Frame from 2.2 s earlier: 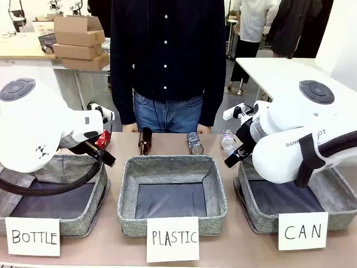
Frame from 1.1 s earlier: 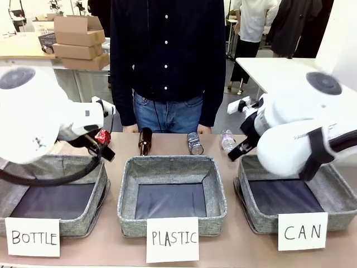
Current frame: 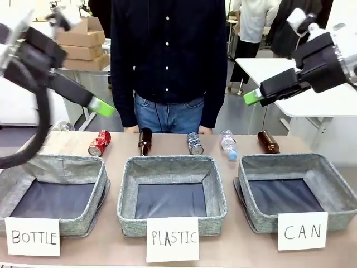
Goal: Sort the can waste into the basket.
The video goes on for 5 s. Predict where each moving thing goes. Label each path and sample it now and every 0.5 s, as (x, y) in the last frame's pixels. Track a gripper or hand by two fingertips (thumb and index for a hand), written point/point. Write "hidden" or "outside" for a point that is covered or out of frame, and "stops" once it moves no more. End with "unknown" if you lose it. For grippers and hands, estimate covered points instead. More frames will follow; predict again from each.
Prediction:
brown glass bottle: (145, 141) (145, 141) (145, 141) (147, 130) (150, 113) hidden (80, 136) (67, 167) (56, 199) (60, 201) (63, 203)
hand on the left: (138, 135)/(133, 140) (136, 134)/(131, 139) (141, 130)/(132, 136) (154, 120)/(139, 129) (160, 113)/(145, 123) outside (102, 136)/(68, 137) (86, 165)/(51, 166) (79, 184)/(48, 186) (103, 159)/(84, 163) (126, 135)/(120, 140)
robot's left gripper: (105, 112)/(100, 106) outside/(39, 87) outside/(40, 83) outside/(36, 83) stops
robot's right gripper: (260, 103)/(247, 98) (264, 95)/(271, 62) (264, 98)/(271, 66) (266, 99)/(272, 67) (259, 107)/(240, 92) (256, 109)/(232, 99) (243, 109)/(220, 99) (206, 130)/(185, 126) (205, 144)/(183, 143) (201, 152)/(184, 151) (196, 152)/(191, 152)

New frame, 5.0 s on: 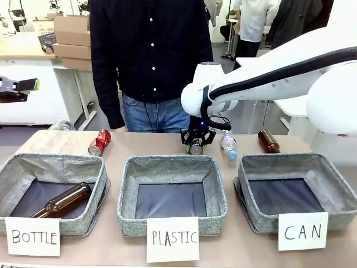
black Pepsi can: (195, 143) (198, 138) (221, 122) (264, 131) (292, 171) (285, 190) (283, 202) (283, 207) stops
clear unlabeled plastic bottle: (57, 133) (57, 133) (57, 133) (57, 132) (76, 108) (154, 15) (160, 5) (166, 75) (172, 199) (171, 197) (170, 196)
hand on the left: (126, 135)/(120, 140) (128, 135)/(122, 140) (125, 127)/(119, 132) (106, 120)/(91, 121) (94, 104)/(66, 100) (161, 4)/(141, 1) (155, 3)/(143, 0) (158, 68)/(149, 74) (168, 178)/(158, 197) (144, 150)/(137, 161) (129, 134)/(124, 139)
hand on the right: outside outside outside (200, 135)/(204, 140) (202, 135)/(207, 140) (202, 135)/(207, 140) (203, 135)/(207, 140) (204, 134)/(209, 138) (206, 132)/(211, 135) (200, 133)/(205, 137) (196, 133)/(201, 138)
robot's left gripper: outside/(36, 83) outside/(36, 83) outside/(36, 82) outside/(36, 83) outside/(36, 83) outside/(36, 83) outside/(36, 83) outside/(36, 83) outside/(36, 83) outside/(36, 83) (10, 64)/(45, 89)
robot's right gripper: (196, 152)/(191, 152) (199, 151)/(190, 151) (222, 119)/(213, 119) (287, 155)/(282, 155) (299, 177)/(293, 177) (301, 172)/(290, 172) (299, 167)/(285, 163) (294, 132)/(293, 109) (294, 124)/(299, 95) (296, 126)/(299, 98) (296, 126)/(299, 98)

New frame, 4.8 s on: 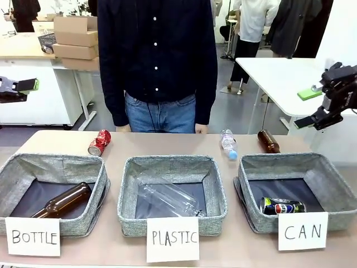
crushed red can: (99, 143) (99, 143) (99, 143) (99, 143) (99, 143) (99, 143) (99, 143) (99, 143) (96, 136) (82, 117) (45, 164)
water bottle with blue cap: (229, 144) (229, 144) (229, 144) (229, 144) (227, 144) (184, 27) hidden (197, 141) (200, 190) (199, 195) (199, 195)
hand on the left: (130, 134)/(125, 139) (128, 134)/(123, 139) (131, 134)/(126, 139) (138, 135)/(133, 140) (140, 134)/(134, 139) (141, 134)/(135, 139) (140, 134)/(135, 139) (139, 134)/(134, 139) (138, 133)/(133, 138) (135, 134)/(130, 139) (131, 135)/(126, 140)
hand on the right: (196, 133)/(201, 138) (194, 133)/(200, 138) (196, 133)/(201, 138) (209, 117)/(220, 119) (218, 143)/(235, 143) (170, 25)/(195, 13) (179, 4)/(192, 2) (186, 109)/(206, 116) (190, 179)/(213, 191) (197, 122)/(204, 137) (200, 132)/(205, 135)
robot's left gripper: outside/(36, 83) (77, 79)/(79, 96) (97, 113)/(80, 113) (100, 113)/(82, 112) (102, 132)/(84, 133) (110, 143)/(93, 143) (109, 144)/(98, 145) (109, 144)/(101, 144) (106, 137)/(99, 137) (92, 122)/(89, 122) (60, 168)/(63, 165)

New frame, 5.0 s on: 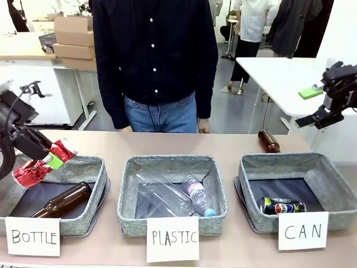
black Pepsi can: (283, 207) (283, 207) (283, 207) (283, 207) (283, 207) (286, 207) (282, 201) (276, 192) (272, 188) stops
crushed red can: (45, 164) (134, 166) (224, 168) (277, 160) (288, 186) (293, 195) (297, 202) (295, 195) stops
brown glass bottle: (269, 143) (269, 143) (269, 143) (269, 143) hidden hidden (185, 8) hidden hidden hidden hidden
hand on the left: (131, 135)/(126, 140) outside outside outside outside outside outside outside (139, 135)/(134, 140) (158, 73)/(162, 83) (156, 0)/(148, 0)
hand on the right: (200, 132)/(205, 135) outside outside outside outside outside (176, 2)/(186, 6) (178, 0)/(186, 0) (175, 0)/(184, 0) (173, 1)/(181, 0) (180, 2)/(187, 0)
robot's left gripper: (60, 168)/(63, 165) (106, 158)/(108, 153) (268, 139)/(262, 130) (292, 168)/(286, 159) (301, 184)/(292, 168) (300, 181)/(287, 159) (291, 149)/(276, 132) (239, 129)/(223, 117) (135, 99)/(123, 105) (23, 34)/(38, 72) (51, 46)/(58, 80)
robot's right gripper: (296, 125)/(299, 97) (318, 119)/(321, 92) outside outside outside outside outside outside (310, 111)/(312, 75) (281, 102)/(283, 61) (281, 103)/(283, 62)

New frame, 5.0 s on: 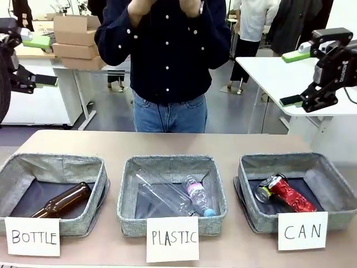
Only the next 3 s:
brown glass bottle: hidden (127, 36) (31, 191) (34, 195) (38, 200) stops
hand on the left: (156, 0)/(148, 0) (137, 50)/(118, 32) (43, 189)/(18, 186) (83, 164)/(67, 165) (122, 139)/(115, 144) (129, 135)/(123, 140) (127, 135)/(121, 140)
hand on the right: (180, 2)/(187, 0) (201, 132)/(206, 133) (202, 132)/(206, 133) (199, 132)/(204, 134) (197, 133)/(202, 134) stops

